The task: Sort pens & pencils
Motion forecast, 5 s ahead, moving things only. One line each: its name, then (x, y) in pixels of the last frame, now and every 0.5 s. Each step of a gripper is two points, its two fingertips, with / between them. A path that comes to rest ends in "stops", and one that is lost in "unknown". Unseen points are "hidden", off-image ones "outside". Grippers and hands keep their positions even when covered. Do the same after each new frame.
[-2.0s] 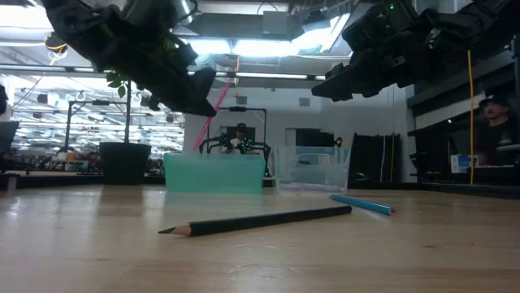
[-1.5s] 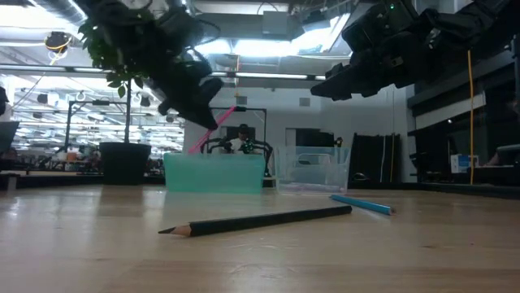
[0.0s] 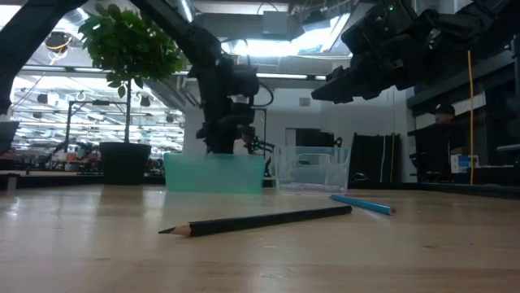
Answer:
robot's left gripper: (227, 166)/(230, 166) (250, 108)/(251, 107) (207, 42)/(204, 37) (171, 42)/(165, 36) (152, 47)/(143, 41) (138, 61)/(127, 56) (135, 72)/(123, 68) (135, 72)/(123, 69) (134, 75)/(122, 71) stops
robot's right gripper: (320, 93)/(312, 96) (322, 104)/(316, 109) (317, 84)/(314, 91) (332, 97)/(336, 106) (334, 140)/(344, 146) (322, 155)/(335, 158) (334, 164)/(349, 165) (343, 181)/(359, 181) (345, 198)/(362, 197) (351, 223)/(368, 220) (352, 224)/(369, 221)

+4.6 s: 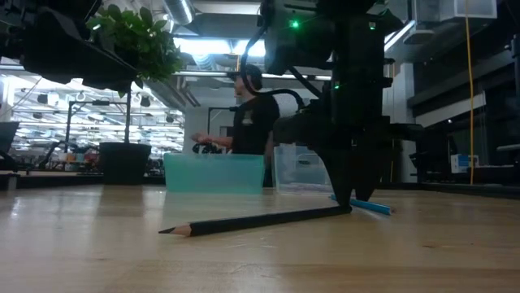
blue pencil: (362, 204) (361, 204) (360, 204) (361, 204) (348, 203) (332, 194) (316, 184) (299, 173) (255, 201) (251, 203) (251, 203)
robot's left gripper: (134, 76)/(122, 72) (134, 77)/(122, 73) (133, 77)/(122, 73) (133, 77)/(122, 73) (133, 77)/(122, 73) (133, 77)/(122, 73) (134, 77)/(123, 73) (138, 78)/(127, 74) (138, 78)/(128, 74) (157, 103)/(150, 101) (205, 153)/(198, 154)
robot's right gripper: (351, 224)/(368, 220) (352, 224)/(367, 221) (355, 222)/(358, 222) (354, 220)/(357, 219) (334, 203)/(336, 203) (324, 200)/(326, 199) (298, 165)/(298, 165) (276, 143)/(276, 143) (265, 138)/(265, 138) (258, 118)/(258, 118) (271, 90)/(272, 90)

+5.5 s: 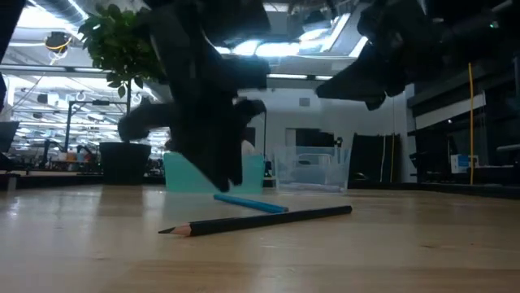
blue pencil: (251, 203) (251, 203) (250, 203) (249, 203) (249, 203) (249, 203) (233, 184) (229, 177) (242, 186) (255, 195) (255, 195)
robot's left gripper: (238, 186)/(227, 191) (238, 202)/(224, 207) (224, 215)/(213, 217) (215, 227)/(205, 229) (212, 227)/(210, 228) (216, 217)/(214, 217) (208, 203)/(207, 203) (206, 152)/(206, 152) (192, 99)/(192, 99) (196, 121)/(196, 121) (235, 130)/(230, 132)
robot's right gripper: (316, 94)/(316, 95) (327, 94)/(327, 95) (330, 87)/(330, 87) (330, 86)/(329, 88) (330, 86)/(329, 88) (331, 88)/(330, 89) (334, 90)/(333, 92) (335, 93)/(334, 95) (336, 96)/(335, 97) (334, 91)/(333, 92) (330, 93)/(329, 94)

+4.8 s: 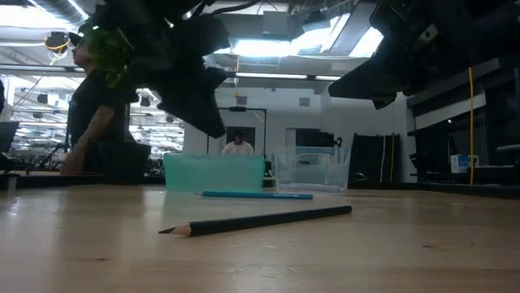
robot's left gripper: (224, 135)/(220, 137) (246, 137)/(241, 139) (256, 167)/(252, 169) (250, 176)/(247, 178) (253, 195)/(249, 197) (251, 205)/(248, 207) (248, 208)/(244, 209) (245, 209)/(244, 209) (245, 209)/(245, 209) (243, 209)/(243, 209) (237, 202)/(237, 202)
robot's right gripper: (330, 92)/(329, 93) (330, 94)/(330, 95) (335, 106)/(335, 107) (336, 106)/(335, 107) (336, 108)/(336, 109) (337, 110)/(336, 111) stops

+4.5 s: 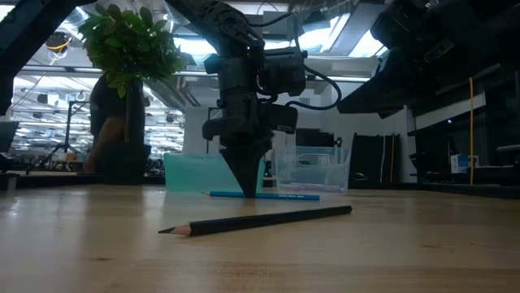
blue pencil: (262, 195) (249, 196) (235, 197) (221, 197) (220, 181) (246, 182) (262, 192) (263, 192) (264, 193) (260, 194) (258, 195)
robot's left gripper: (243, 209)/(243, 209) (237, 202)/(237, 202) (218, 203)/(218, 203) (197, 201)/(197, 201) (207, 176)/(207, 176) (200, 154)/(200, 154) (201, 141)/(201, 141) (236, 142)/(236, 142) (265, 179)/(265, 179) (267, 194)/(267, 194) (263, 183)/(263, 183)
robot's right gripper: (339, 109)/(338, 110) (340, 111)/(339, 112) (341, 112)/(340, 113) (346, 113)/(345, 114) (346, 114)/(345, 115) (347, 116)/(346, 117) (341, 105)/(340, 106) (321, 114)/(321, 115) (312, 141)/(312, 141) (311, 150)/(311, 150) (310, 150)/(310, 150)

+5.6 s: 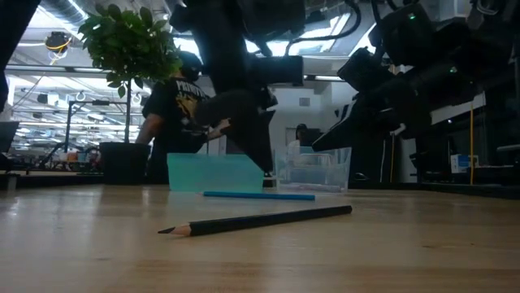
blue pencil: (258, 195) (258, 195) (257, 195) (256, 195) (256, 195) (255, 196) (254, 196) (254, 196) (247, 190) (258, 191) (258, 191)
robot's left gripper: (269, 170)/(269, 170) (266, 173)/(265, 175) (258, 179)/(256, 181) (260, 189)/(258, 191) (248, 213)/(246, 215) (245, 214)/(244, 215) (244, 216)/(244, 216) (245, 216)/(245, 216) (246, 188)/(246, 188) (241, 171)/(241, 171) (259, 170)/(259, 170)

